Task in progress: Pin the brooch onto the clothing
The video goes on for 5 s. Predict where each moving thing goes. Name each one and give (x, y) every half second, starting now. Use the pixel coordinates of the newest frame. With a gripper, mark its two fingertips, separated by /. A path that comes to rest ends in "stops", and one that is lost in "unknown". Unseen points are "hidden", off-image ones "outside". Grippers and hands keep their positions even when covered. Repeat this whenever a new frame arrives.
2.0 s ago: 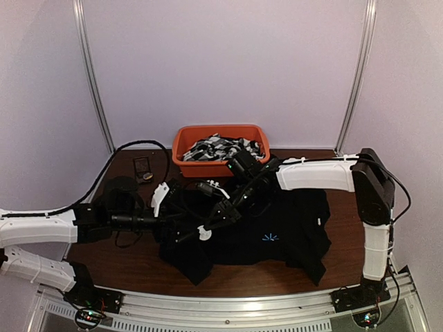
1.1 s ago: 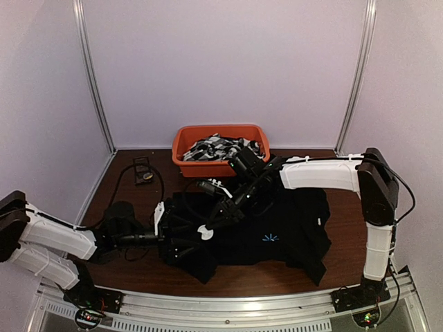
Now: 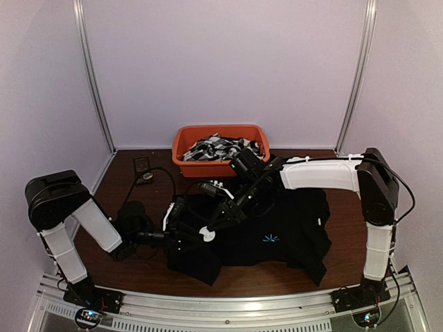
robot's left gripper: (202, 235)/(202, 243) (203, 234)/(202, 242) (206, 229)/(204, 237) (207, 231)/(206, 237) (209, 232)/(207, 237) (209, 232)/(208, 237) (210, 232)/(209, 236) (210, 233)/(209, 236) (210, 232)/(210, 235) (211, 231)/(211, 235) (213, 230)/(213, 233)

